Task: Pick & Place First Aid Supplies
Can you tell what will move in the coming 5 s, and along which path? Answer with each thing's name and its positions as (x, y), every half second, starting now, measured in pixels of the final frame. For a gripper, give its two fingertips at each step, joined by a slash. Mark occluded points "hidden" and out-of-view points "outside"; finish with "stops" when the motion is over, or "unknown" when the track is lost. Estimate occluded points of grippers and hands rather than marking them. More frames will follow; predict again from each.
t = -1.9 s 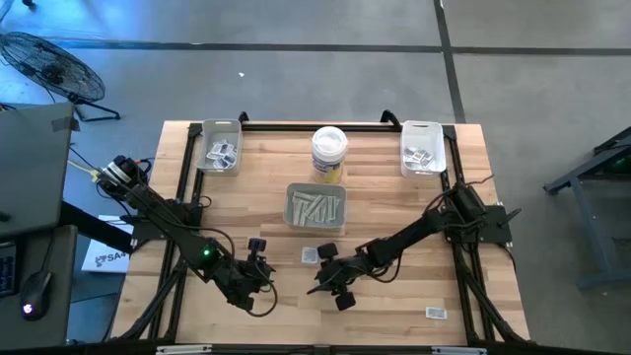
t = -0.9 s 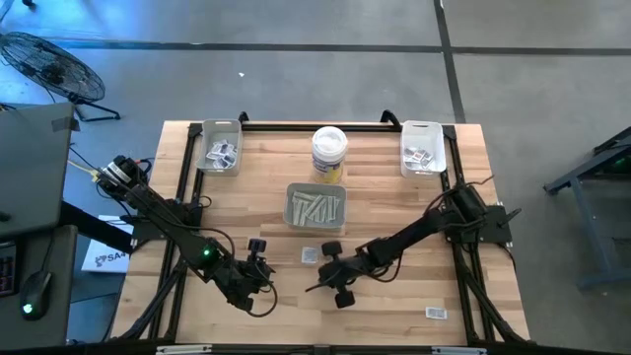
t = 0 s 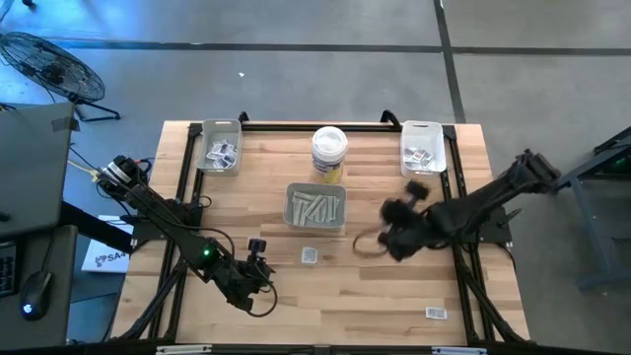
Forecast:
small white sachet: hidden (415, 189) (416, 157) stops
robot's right gripper: (383, 206)/(383, 206) (427, 157)/(427, 157) (420, 139)/(420, 139) (414, 144)/(416, 144) (407, 147)/(412, 144) (385, 216)/(387, 212) (407, 286)/(410, 282) (428, 306)/(431, 302) (434, 310)/(438, 306) (436, 319)/(437, 319) (434, 317)/(434, 317)

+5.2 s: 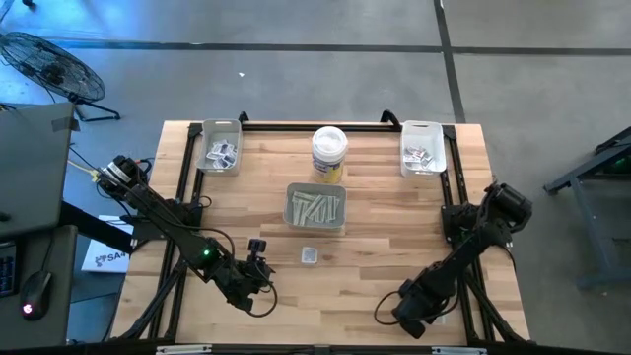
rectangular white sachet: (437, 315) hidden hidden hidden (363, 263) (361, 264) (360, 265) (359, 265) (363, 259) (371, 247) (384, 220)
robot's right gripper: (430, 318)/(430, 318) (390, 299)/(390, 299) (359, 275)/(359, 275) (366, 274)/(367, 269) (367, 274)/(367, 268) (362, 275)/(362, 270) (360, 277)/(359, 272) (359, 272)/(359, 271) (359, 271)/(359, 271) (366, 256)/(366, 256) (377, 226)/(377, 226)

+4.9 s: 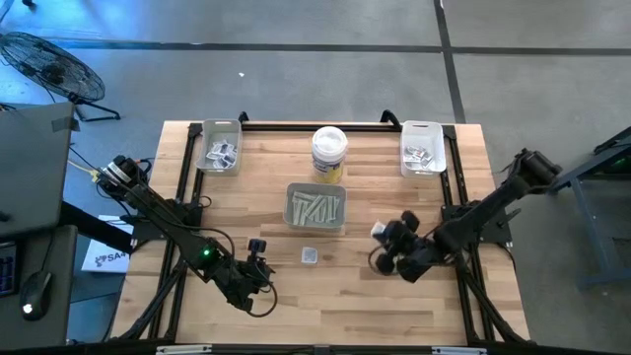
rectangular white sachet: (379, 231) (403, 176) (411, 159) (418, 145) hidden hidden hidden hidden (417, 153) stops
square alcohol wipe packet: (310, 255) (310, 255) (310, 255) (310, 255) (310, 255) (310, 255) (310, 255) (310, 255) (310, 255) (302, 261) (297, 265)
robot's left gripper: (274, 274)/(272, 283) (274, 274)/(272, 283) (274, 274)/(272, 283) (274, 274)/(272, 283) (274, 275)/(272, 284) (277, 278)/(275, 287) (286, 280)/(284, 289) (296, 268)/(296, 277) (306, 257)/(307, 265) (302, 259)/(303, 266) (287, 275)/(287, 283)
robot's right gripper: (373, 236)/(373, 236) (395, 177)/(395, 177) (415, 145)/(415, 145) (420, 143)/(420, 143) (418, 151)/(418, 151) (417, 155)/(425, 154) (411, 145)/(418, 144) (374, 179)/(378, 176) (359, 210)/(362, 206) (359, 215)/(362, 210) (359, 216)/(361, 212)

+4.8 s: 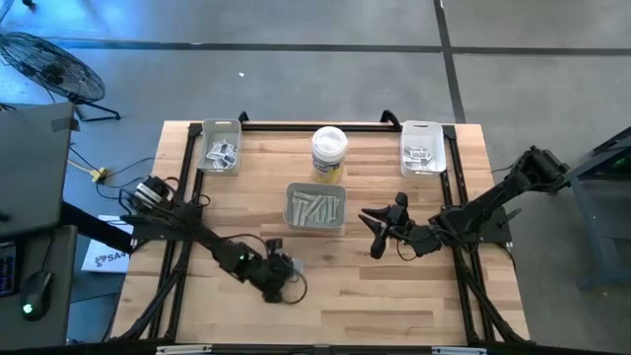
square alcohol wipe packet: (297, 265) hidden hidden (287, 278) (285, 278) (283, 277) (280, 269) (265, 239) (250, 208) hidden hidden
robot's left gripper: (291, 268)/(291, 276) (299, 267)/(298, 275) (299, 269)/(298, 277) (292, 270)/(292, 272) (293, 271)/(293, 271) (287, 265)/(287, 273) (286, 264)/(286, 269) (286, 259)/(286, 260) (258, 212)/(258, 212) (227, 145)/(227, 145) (215, 138)/(215, 138)
robot's right gripper: (359, 215)/(362, 211) (359, 216)/(361, 212) (357, 219)/(360, 214) (357, 219)/(360, 214) (357, 219)/(360, 215) (357, 218)/(360, 214) (357, 216)/(360, 211) (356, 217)/(358, 212) (352, 197)/(355, 192) (355, 161)/(358, 157) (355, 156)/(358, 152)

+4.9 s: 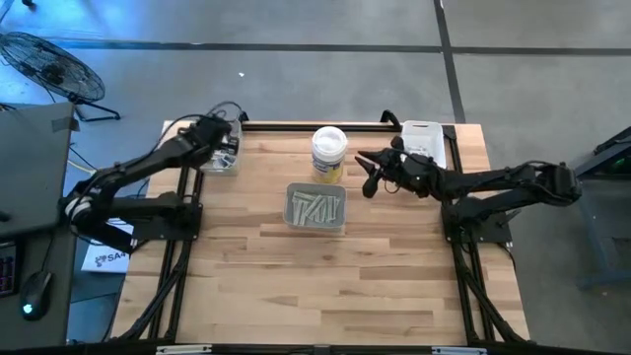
robot's left gripper: (213, 134)/(213, 134) (220, 144)/(221, 144) (218, 139)/(227, 141) (248, 140)/(255, 145) (270, 159)/(273, 166) (262, 164)/(264, 172) (257, 168)/(259, 176) (248, 147)/(253, 153) (249, 145)/(254, 153) (252, 163)/(256, 172) (256, 185)/(257, 195)
robot's right gripper: (355, 157)/(358, 153) (356, 159)/(359, 155) (357, 159)/(360, 155) (357, 161)/(359, 157) (353, 186)/(354, 182) (352, 199)/(352, 199) (355, 199)/(355, 199) (382, 194)/(382, 193) (388, 186)/(388, 185) stops

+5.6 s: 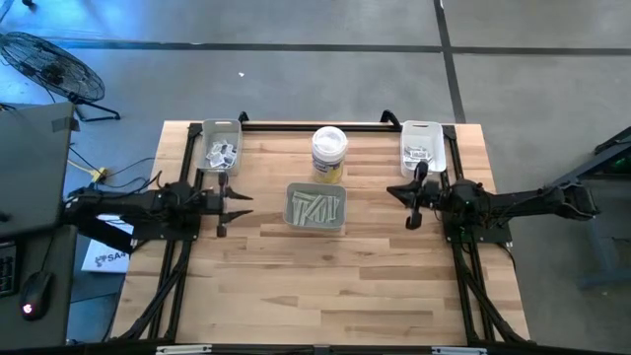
robot's left gripper: (254, 202)/(253, 212) (253, 204)/(252, 215) (252, 209)/(251, 220) (249, 225)/(246, 235) (247, 233)/(243, 243) (253, 204)/(252, 215) stops
robot's right gripper: (387, 188)/(387, 188) (389, 194)/(389, 194) (396, 197)/(396, 197) stops

